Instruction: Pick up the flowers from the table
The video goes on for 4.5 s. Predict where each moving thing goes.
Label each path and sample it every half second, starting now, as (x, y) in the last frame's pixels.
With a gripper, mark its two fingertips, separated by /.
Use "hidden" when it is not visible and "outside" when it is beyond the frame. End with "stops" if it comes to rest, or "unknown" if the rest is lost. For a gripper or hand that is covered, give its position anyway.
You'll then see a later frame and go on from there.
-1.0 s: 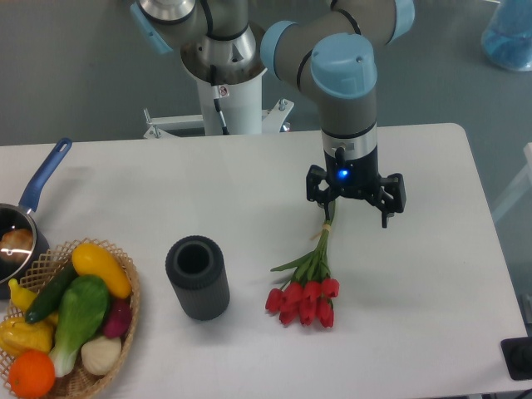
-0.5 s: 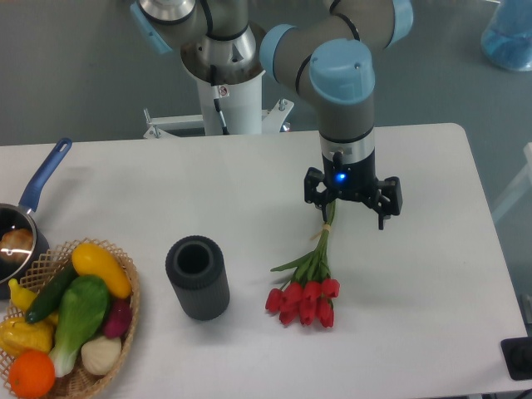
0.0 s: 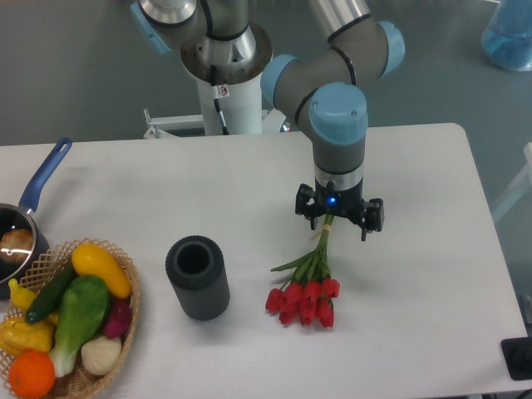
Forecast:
bunch of red tulips: (308, 283) (308, 283) (308, 283) (308, 283) (307, 283) (307, 283) (308, 286) (315, 296) (321, 307) (326, 315)
gripper: (362, 234)/(316, 225) (354, 247)/(312, 233) (342, 252)/(301, 238) (338, 255)/(298, 240) (335, 256)/(298, 242) (326, 255)/(305, 247) (322, 256)/(311, 252) (325, 257)/(314, 253) (337, 274)/(324, 270) (344, 282)/(330, 277)

